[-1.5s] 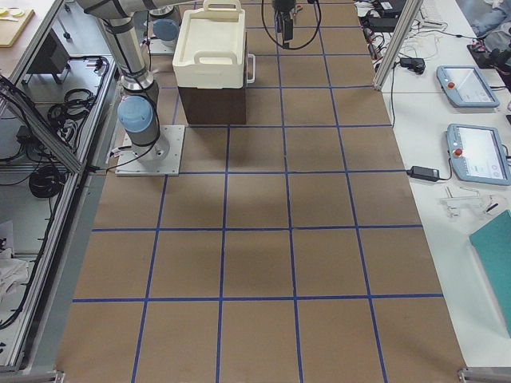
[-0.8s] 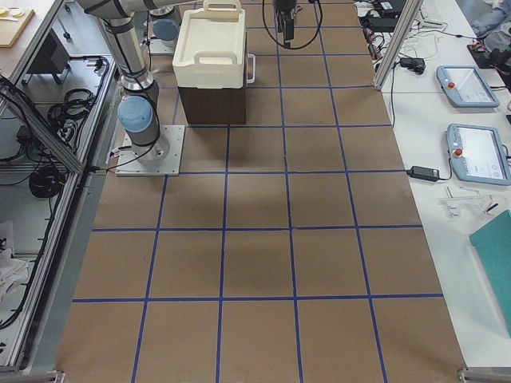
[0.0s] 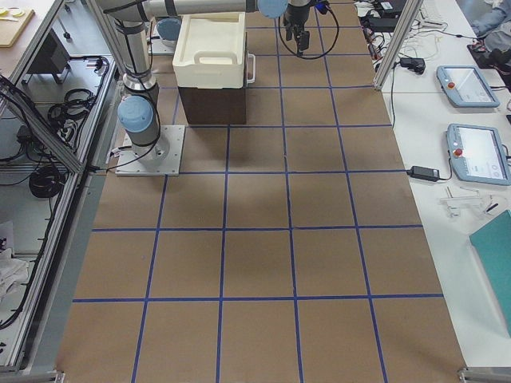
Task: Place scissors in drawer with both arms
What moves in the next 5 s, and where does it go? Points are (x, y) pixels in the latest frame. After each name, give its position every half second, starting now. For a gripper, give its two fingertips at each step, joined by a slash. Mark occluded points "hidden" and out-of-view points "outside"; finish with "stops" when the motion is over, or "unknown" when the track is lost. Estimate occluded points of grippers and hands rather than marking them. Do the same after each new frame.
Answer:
robot's left gripper: outside outside outside outside outside outside (301, 3)/(286, 5) (301, 10)/(287, 11) (301, 11)/(287, 12) (301, 13)/(288, 13) (298, 14)/(293, 14)
robot's right gripper: (289, 43)/(300, 57) (283, 48)/(298, 60) (281, 50)/(298, 61) (272, 59)/(292, 66) (261, 60)/(280, 68) (254, 62)/(272, 70) (251, 64)/(269, 71) (250, 66)/(268, 73) (250, 68)/(267, 74) stops

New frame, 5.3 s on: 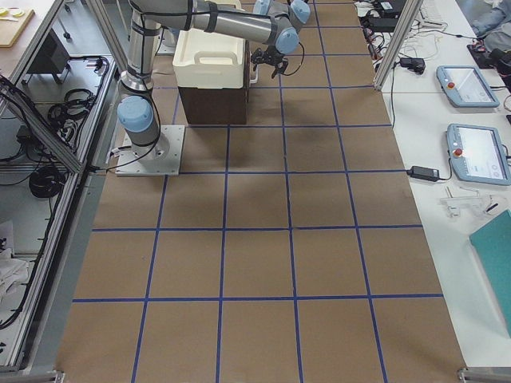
wooden drawer with white handle: (229, 73) (234, 73) (239, 73) (243, 73) (252, 74) (260, 74) (264, 74) (268, 74) stops
robot's right gripper: (254, 71)/(272, 77) (260, 73)/(278, 77) (266, 75)/(284, 78) (272, 75)/(290, 77) (280, 75)/(298, 76) (287, 77)/(306, 77) (293, 77)/(311, 77) (294, 76)/(313, 76) (294, 73)/(313, 73) (296, 58)/(317, 60) (289, 40)/(309, 47)

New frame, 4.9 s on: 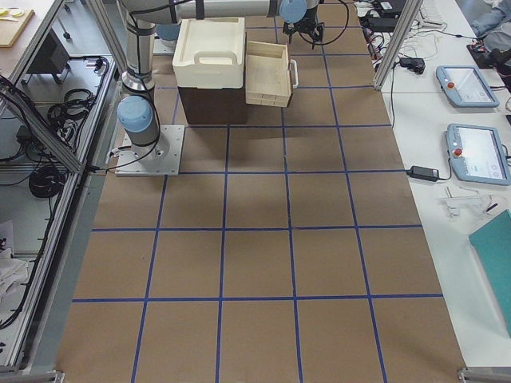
orange-handled scissors: hidden hidden hidden (279, 45) (271, 52) (268, 56) (266, 60) (265, 63) (264, 67) stops
robot's left gripper: (298, 11)/(292, 11) (297, 16)/(291, 16) (293, 27)/(287, 27) (281, 44)/(275, 44) (275, 52)/(268, 51) (271, 56)/(264, 56) (269, 59)/(262, 58) (273, 55)/(260, 55) (281, 39)/(267, 42) (289, 7)/(280, 15) outside
robot's right gripper: (292, 44)/(313, 49) (282, 37)/(301, 46) (282, 36)/(296, 48) (283, 35)/(293, 49) (282, 35)/(290, 50) (283, 35)/(290, 49) (282, 37)/(288, 52) (282, 39)/(286, 55) stops

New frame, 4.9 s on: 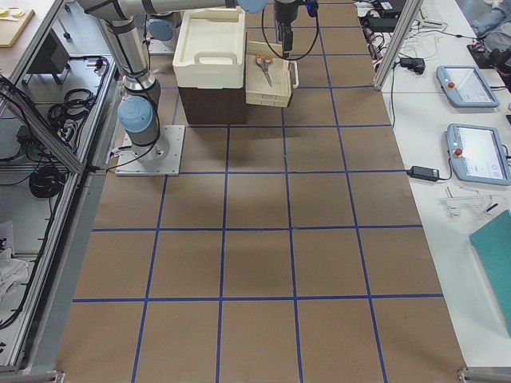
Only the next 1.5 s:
robot's left gripper: outside/(284, 1) outside outside outside

